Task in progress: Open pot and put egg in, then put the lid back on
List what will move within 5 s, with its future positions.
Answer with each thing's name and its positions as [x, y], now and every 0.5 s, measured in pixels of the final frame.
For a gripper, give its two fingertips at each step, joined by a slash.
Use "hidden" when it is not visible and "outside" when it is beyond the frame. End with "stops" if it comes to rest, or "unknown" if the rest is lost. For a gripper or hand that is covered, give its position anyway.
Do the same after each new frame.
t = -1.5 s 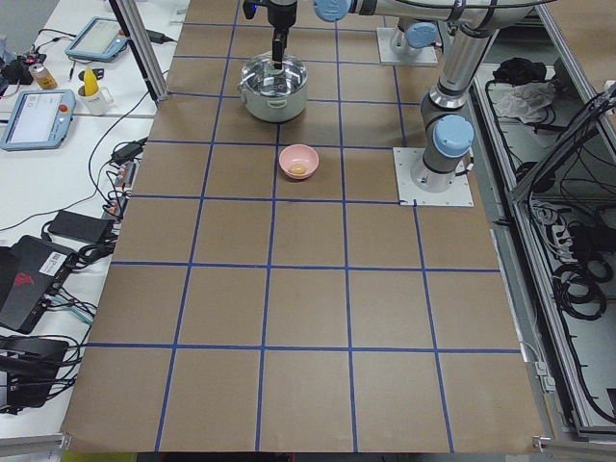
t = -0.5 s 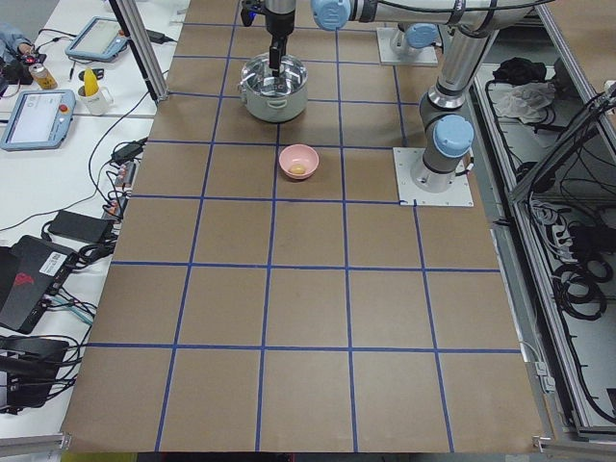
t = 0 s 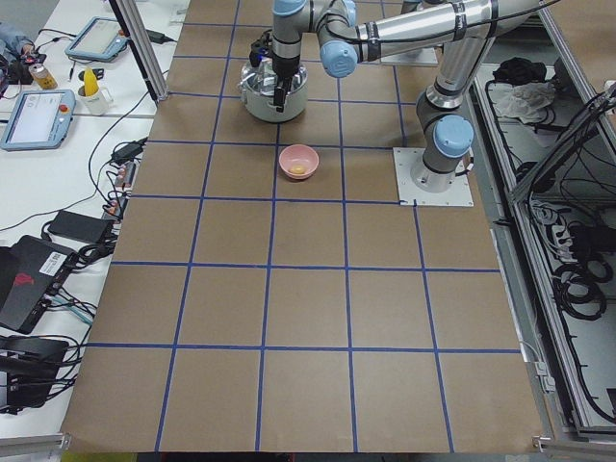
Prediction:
glass pot lid: [273, 73] [273, 73] [273, 73] [273, 73] [273, 73] [273, 73] [274, 70] [274, 67] [272, 48] [268, 19] [269, 7]
robot's left gripper: [282, 118]/[288, 99] [296, 158]/[299, 139] [298, 170]/[296, 150] [297, 167]/[294, 148] [296, 166]/[295, 147] [296, 166]/[296, 147] [295, 167]/[296, 148] [296, 168]/[297, 149] [296, 169]/[297, 150] stops
robot's right gripper: [294, 19]/[290, 5] [290, 49]/[285, 35] [281, 63]/[277, 49] [281, 67]/[276, 54] [281, 70]/[277, 58] [280, 70]/[277, 59] [279, 71]/[276, 61] [277, 67]/[275, 60] [281, 47]/[278, 40] [271, 12]/[269, 6] outside

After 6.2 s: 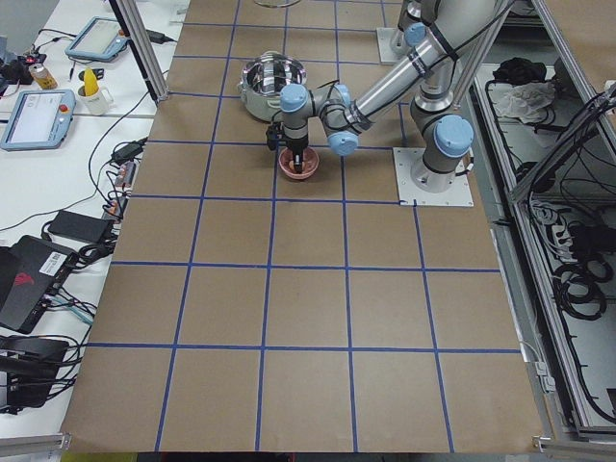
brown egg: [295, 166] [295, 162] [295, 158] [285, 131] [272, 97] [268, 77] [269, 68] [267, 71] [268, 74] [269, 77] [270, 80]
robot's left gripper: [300, 172]/[300, 162] [300, 172]/[300, 163] [298, 168]/[298, 158] [296, 150]/[296, 141] [276, 104]/[275, 94] [269, 75]/[267, 66] [274, 77]/[272, 69] [272, 81]/[270, 73] [273, 87]/[273, 79] stops

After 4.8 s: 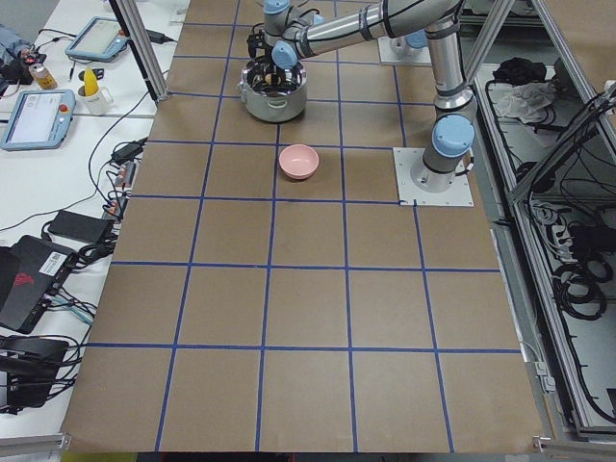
robot's left gripper: [275, 87]/[275, 79] [274, 86]/[274, 78] [273, 89]/[273, 81] [274, 95]/[274, 87] [274, 97]/[274, 89] [274, 98]/[275, 90] [275, 99]/[275, 91] [275, 100]/[275, 88] [275, 98]/[275, 83] [279, 85]/[279, 69] [298, 64]/[297, 48]

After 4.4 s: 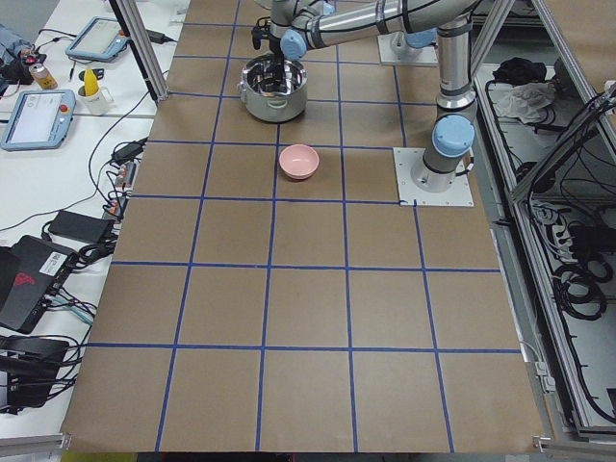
glass pot lid: [279, 0] [279, 0] [279, 0] [279, 0] [279, 1] [275, 18] [271, 36] [268, 52] [271, 61] [274, 68] [275, 71]
robot's left gripper: [277, 87]/[277, 72] [295, 66]/[294, 51] [310, 56]/[309, 40] [307, 55]/[308, 40] [291, 74]/[292, 57] [286, 83]/[288, 65] [290, 84]/[292, 66] stops
robot's right gripper: outside outside outside outside outside [283, 8]/[278, 1] [277, 25]/[271, 18] [275, 47]/[269, 40] [278, 57]/[272, 50] [280, 61]/[274, 55] [282, 64]/[275, 58]

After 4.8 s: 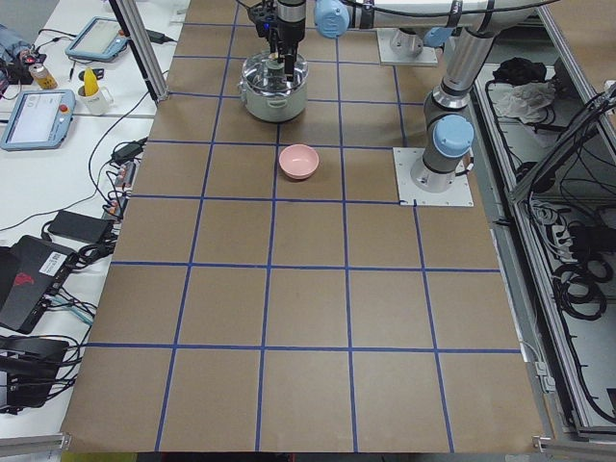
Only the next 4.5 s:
robot's right gripper: [281, 64]/[275, 58] [282, 65]/[275, 59] [283, 67]/[276, 61] [279, 67]/[272, 60] [279, 68]/[273, 62] [280, 68]/[273, 62] [280, 68]/[273, 61] [287, 52]/[274, 39] [290, 4]/outside outside

